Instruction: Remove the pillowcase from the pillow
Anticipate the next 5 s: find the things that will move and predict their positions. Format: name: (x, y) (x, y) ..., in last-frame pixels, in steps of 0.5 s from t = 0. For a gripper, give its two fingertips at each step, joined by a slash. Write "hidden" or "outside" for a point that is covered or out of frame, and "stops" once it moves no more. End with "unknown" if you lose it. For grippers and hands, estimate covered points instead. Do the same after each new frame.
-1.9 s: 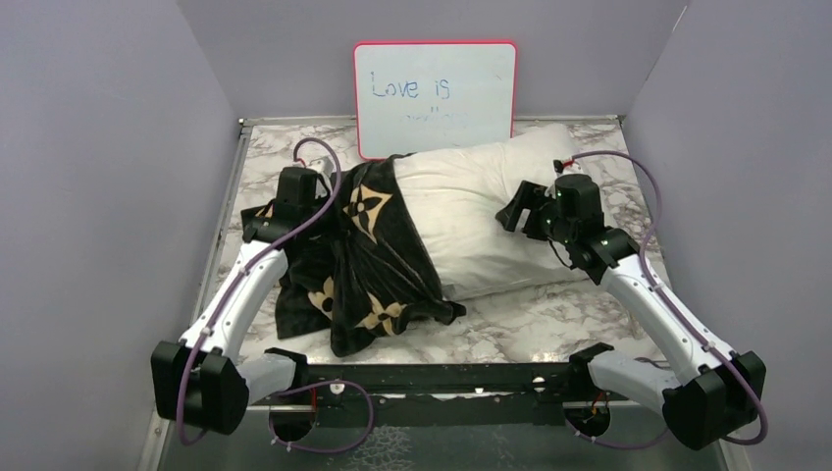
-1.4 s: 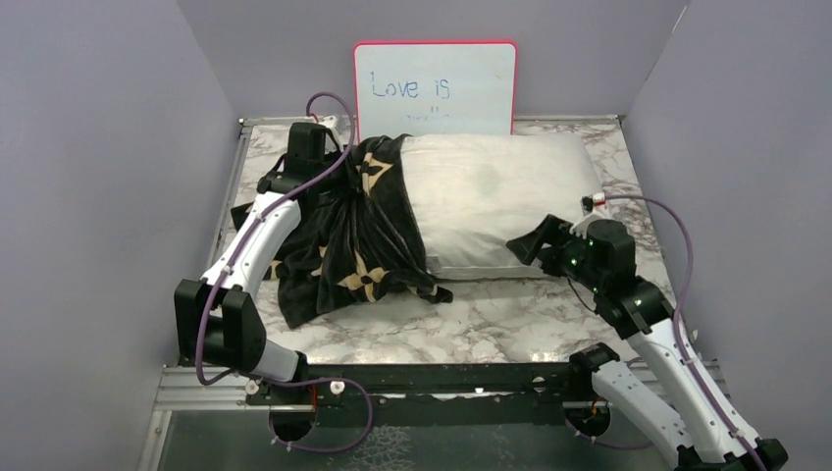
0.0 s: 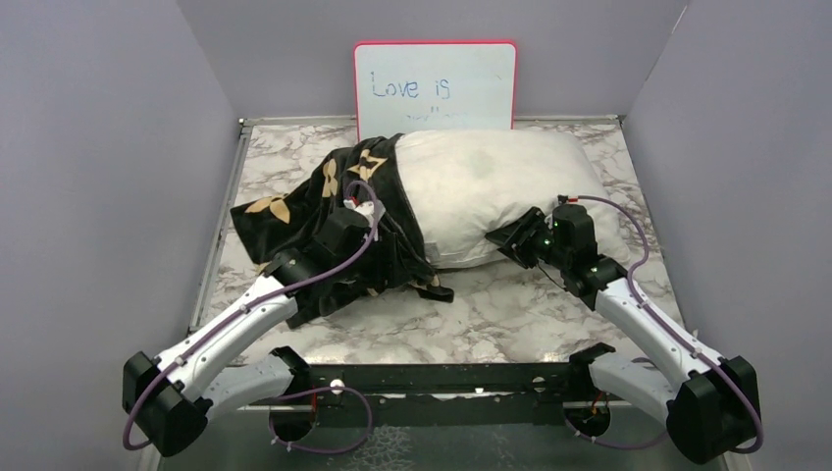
white pillow: (478, 203) (470, 203) (461, 203) (455, 204) (458, 206) (478, 197) (493, 195) (501, 201) (509, 206) stops
black pillowcase with tan flowers: (338, 230) (331, 229) (323, 228) (316, 226) (316, 226) (333, 227) (345, 230) (351, 234) (357, 239) stops
robot's left gripper: (386, 277)/(410, 277) (387, 260)/(387, 260) (337, 267)/(337, 267) (369, 265)/(369, 265) (375, 268)/(375, 268) (378, 266)/(378, 266) (372, 269)/(372, 269) (354, 254)/(391, 253) (345, 188)/(377, 178) (358, 170)/(381, 156) (363, 183)/(382, 171)
robot's right gripper: (488, 234)/(497, 245) (493, 235)/(503, 246) (507, 220)/(518, 227) (478, 237)/(497, 251) (431, 258)/(449, 271) (458, 228)/(458, 228) (516, 209)/(516, 209) (532, 228)/(533, 228) (531, 241)/(531, 241) stops

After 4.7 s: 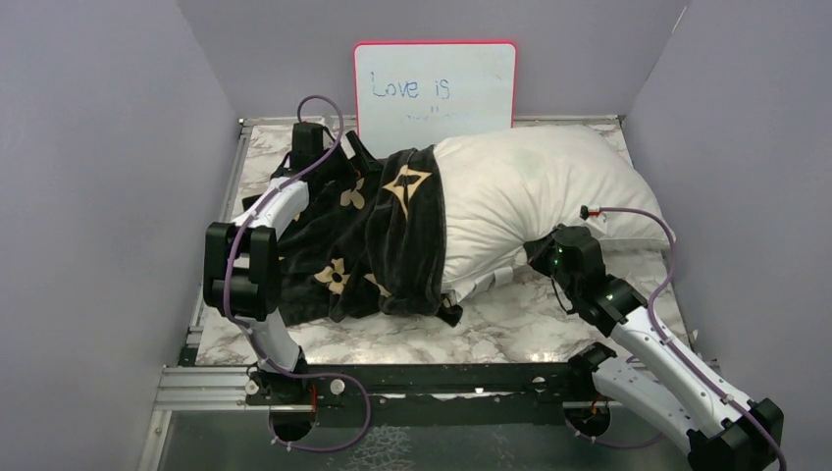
white pillow: (510, 207) (508, 210) (491, 215) (483, 219) (477, 226) stops
black pillowcase with tan flowers: (358, 239) (355, 241) (353, 249) (348, 254) (342, 257) (339, 257) (337, 259) (329, 268) (326, 273) stops
robot's left gripper: (357, 181)/(381, 166) (373, 176)/(374, 176) (321, 186)/(321, 186) (303, 191)/(303, 191) (295, 192)/(295, 192) (268, 203)/(268, 203) (250, 211)/(268, 201) (348, 200)/(371, 195) (354, 221)/(355, 221) (321, 245)/(325, 244) (344, 258)/(375, 250)
robot's right gripper: (528, 244)/(528, 244) (525, 245)/(525, 245) (523, 247)/(523, 247) (495, 250)/(511, 249) (453, 199)/(478, 178) (444, 185)/(477, 186) (470, 179)/(502, 184) (484, 185)/(516, 183) (480, 204)/(505, 199) (496, 192)/(529, 198) (483, 185)/(516, 185)

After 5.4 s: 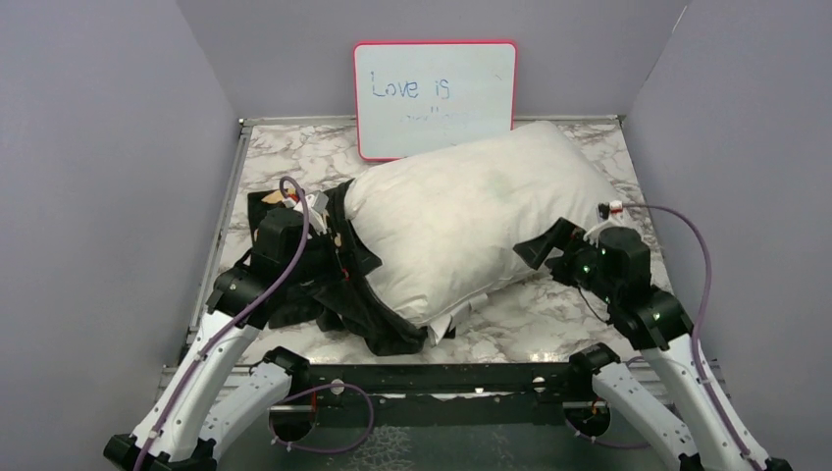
white pillow: (472, 224) (471, 221) (476, 200) (476, 199) (492, 197) (509, 204) (519, 211) (521, 212) (520, 218) stops
black pillowcase with tan flowers: (322, 276) (322, 276) (335, 265) (338, 265) (334, 261) (328, 262) (331, 267) (332, 270) (327, 265) (321, 265) (316, 263)
robot's left gripper: (350, 268)/(381, 261) (349, 294)/(380, 290) (361, 298)/(389, 296) (405, 308)/(437, 317) (391, 289)/(391, 289) (326, 282)/(337, 279) (316, 222)/(358, 217) (360, 221)/(385, 221) (271, 205)/(271, 205) (241, 204)/(262, 194) (339, 230)/(366, 231)
robot's right gripper: (515, 245)/(542, 259) (486, 256)/(492, 264) (505, 216)/(505, 216) (506, 214)/(506, 214) (530, 209)/(530, 209) (547, 216)/(547, 216) (554, 236)/(555, 236) stops

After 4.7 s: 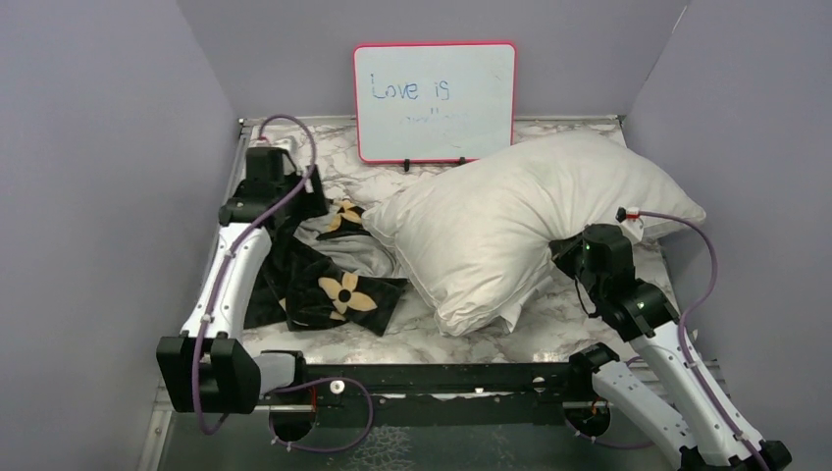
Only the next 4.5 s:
black pillowcase with tan flowers: (318, 265) (314, 262) (305, 260) (295, 259) (287, 257) stops
robot's left gripper: (296, 209)/(325, 203) (363, 259)/(388, 263) (373, 281)/(399, 284) (352, 268)/(352, 268) (279, 243)/(283, 240) (251, 262)/(273, 238) (237, 229)/(266, 203) (236, 216)/(269, 191) (336, 188)/(373, 184) (332, 187)/(375, 185)
robot's right gripper: (555, 242)/(556, 242) (553, 241)/(553, 241) (553, 241)/(553, 241) (556, 240)/(556, 240) (539, 243)/(539, 243) (496, 259)/(502, 264) (523, 206)/(545, 205) (491, 204)/(523, 206) (525, 190)/(564, 190) (532, 192)/(573, 188)

